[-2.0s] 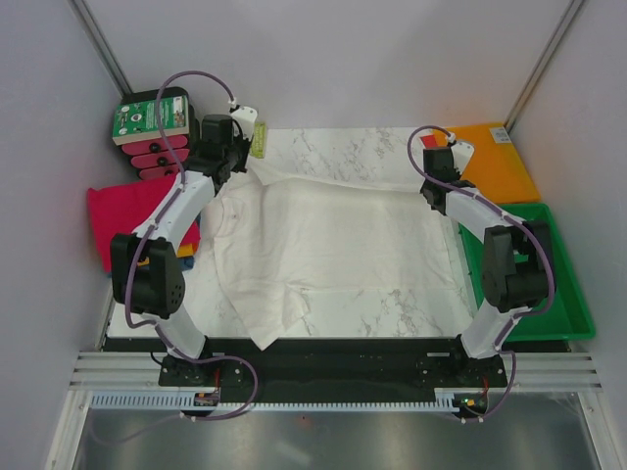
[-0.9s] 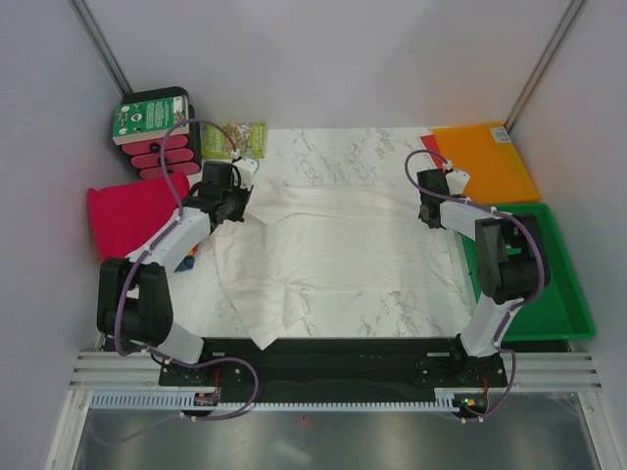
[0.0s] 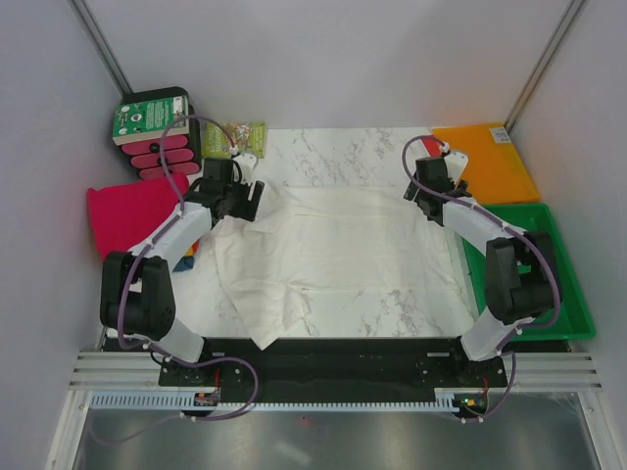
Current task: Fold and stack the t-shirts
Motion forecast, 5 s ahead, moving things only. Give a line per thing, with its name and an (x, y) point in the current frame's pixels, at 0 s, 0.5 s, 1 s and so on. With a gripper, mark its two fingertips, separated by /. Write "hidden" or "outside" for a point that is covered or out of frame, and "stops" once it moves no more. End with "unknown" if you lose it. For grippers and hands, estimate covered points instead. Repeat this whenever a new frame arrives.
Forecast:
white t-shirt: (323, 247) (323, 247) (323, 245) (322, 236) stops
robot's left gripper: (231, 201)/(255, 210) (258, 184)/(258, 184) (260, 191)/(260, 191) (258, 179)/(258, 179) (251, 162)/(260, 165) (242, 231)/(248, 233) (253, 232)/(257, 234) (247, 211)/(251, 213) (215, 207)/(219, 208) (241, 165)/(244, 166) (254, 209)/(255, 209)
robot's right gripper: (418, 195)/(443, 206) (405, 189)/(405, 189) (402, 197)/(402, 197) (405, 186)/(405, 186) (390, 179)/(412, 185) (377, 229)/(391, 230) (349, 225)/(363, 225) (348, 227)/(361, 228) (348, 229)/(360, 229) stops

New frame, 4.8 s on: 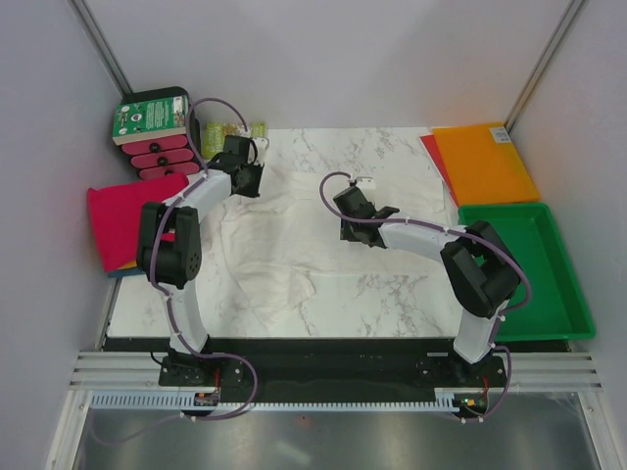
robot's left gripper: (255, 192)/(257, 193) (251, 225)/(252, 226) (246, 198)/(251, 199) (248, 220)/(252, 221) (253, 257)/(262, 263) (253, 249)/(265, 256) (228, 219)/(245, 222) (213, 235)/(243, 238) (208, 219)/(238, 222) (208, 219)/(238, 222) (212, 221)/(244, 222)
robot's right gripper: (348, 232)/(359, 232) (346, 235)/(358, 235) (320, 216)/(334, 215) (330, 238)/(344, 236) (353, 248)/(368, 247) (364, 250)/(381, 249) (363, 229)/(385, 230) (371, 229)/(394, 230) (378, 228)/(402, 230) (398, 227)/(422, 232) (390, 237)/(414, 239)

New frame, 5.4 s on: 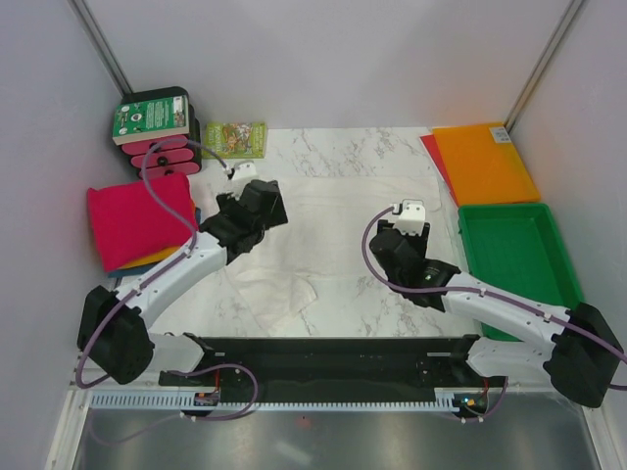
robot's left gripper: (242, 217)/(274, 209) (247, 310)/(273, 295) (256, 332)/(277, 322) (270, 332)/(273, 331) (268, 324)/(268, 324) (267, 308)/(267, 308) stops
robot's right gripper: (387, 235)/(411, 237) (397, 235)/(422, 239) (396, 240)/(421, 243) (395, 242)/(420, 245) (399, 251)/(420, 255) (432, 266)/(445, 275) (451, 270)/(464, 280) (454, 272)/(459, 277) (456, 274)/(458, 275) (456, 269)/(467, 281) (458, 266)/(461, 271)

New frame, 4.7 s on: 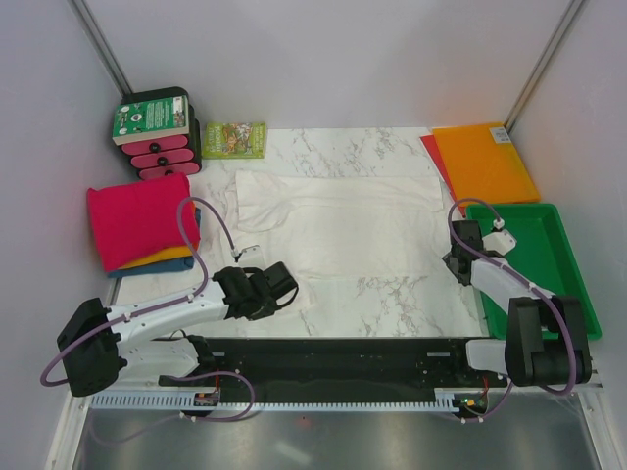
white t-shirt: (326, 235) (328, 237) (330, 238) (330, 237) (332, 233) (335, 229) (335, 224) (335, 219) (334, 216) stops
robot's left gripper: (267, 307)/(267, 307) (267, 308)/(267, 308) (266, 305)/(266, 305) (264, 300)/(264, 300) (260, 273)/(260, 273) (241, 241)/(241, 241) (247, 212)/(247, 212) (255, 201)/(255, 201) (248, 192)/(248, 192) (250, 189)/(250, 189) (248, 184)/(248, 184)
robot's right gripper: (455, 264)/(464, 275) (459, 269)/(460, 270) (458, 274)/(458, 274) (457, 265)/(457, 265) (458, 247)/(458, 247) (452, 250)/(452, 250) (449, 228)/(449, 228) (451, 224)/(451, 224) (456, 223)/(456, 223) (454, 223)/(454, 223) (454, 212)/(454, 212)

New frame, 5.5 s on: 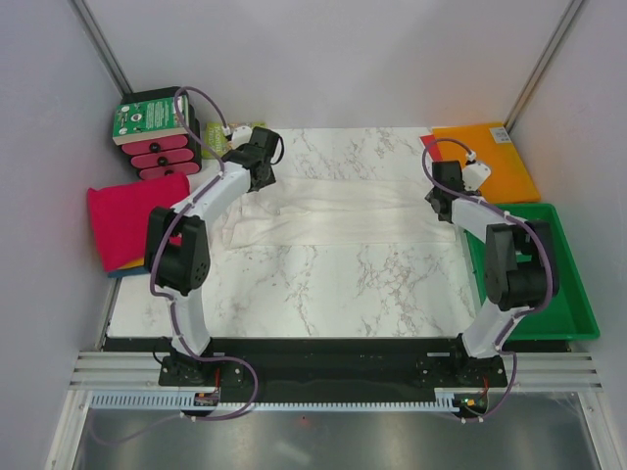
white t-shirt: (333, 212) (333, 212) (331, 212) (324, 221) (318, 229) stops
robot's left gripper: (236, 190)/(259, 181) (248, 208)/(257, 204) (262, 234)/(269, 233) (243, 252)/(251, 250) (226, 251)/(247, 243) (237, 254)/(258, 245) (264, 231)/(266, 231) (265, 236)/(265, 236) (274, 213)/(274, 213) (274, 200)/(279, 199) (238, 242)/(256, 232)
robot's right gripper: (440, 199)/(454, 210) (427, 219)/(427, 219) (416, 224)/(416, 224) (409, 235)/(409, 235) (391, 238)/(405, 243) (334, 242)/(334, 242) (337, 238)/(337, 238) (339, 237)/(339, 237) (344, 245)/(344, 245) (344, 246)/(344, 246) (301, 211)/(306, 210)

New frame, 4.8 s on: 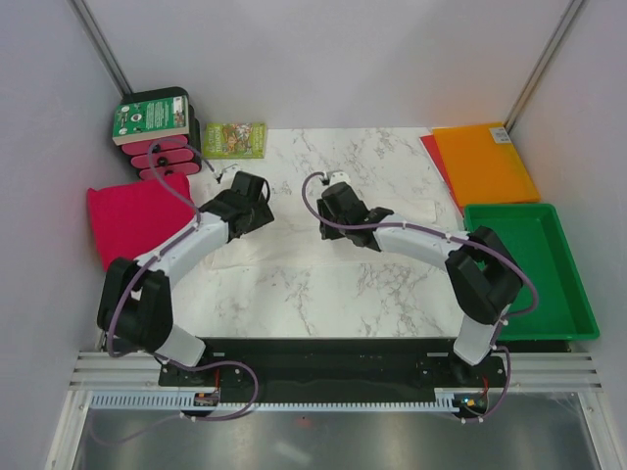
white t-shirt: (318, 229) (318, 229) (318, 229) (318, 229) (318, 229) (318, 229) (318, 229) (318, 229) (318, 229) (322, 233) (341, 242)
robot's left gripper: (244, 226)/(265, 216) (237, 258)/(244, 253) (238, 257)/(243, 254) (238, 257)/(243, 254) (238, 258)/(243, 254) (238, 258)/(242, 254) (232, 253)/(252, 238) (265, 275)/(271, 273) (271, 275)/(277, 273) (263, 252)/(269, 250) (278, 218)/(285, 217)
robot's right gripper: (322, 229)/(331, 227) (278, 210)/(278, 210) (260, 234)/(260, 234) (264, 237)/(264, 237) (273, 223)/(273, 223) (293, 195)/(293, 195) (322, 177)/(338, 177) (391, 198)/(391, 198) (396, 195)/(396, 195) (400, 228)/(400, 228) (362, 270)/(362, 270)

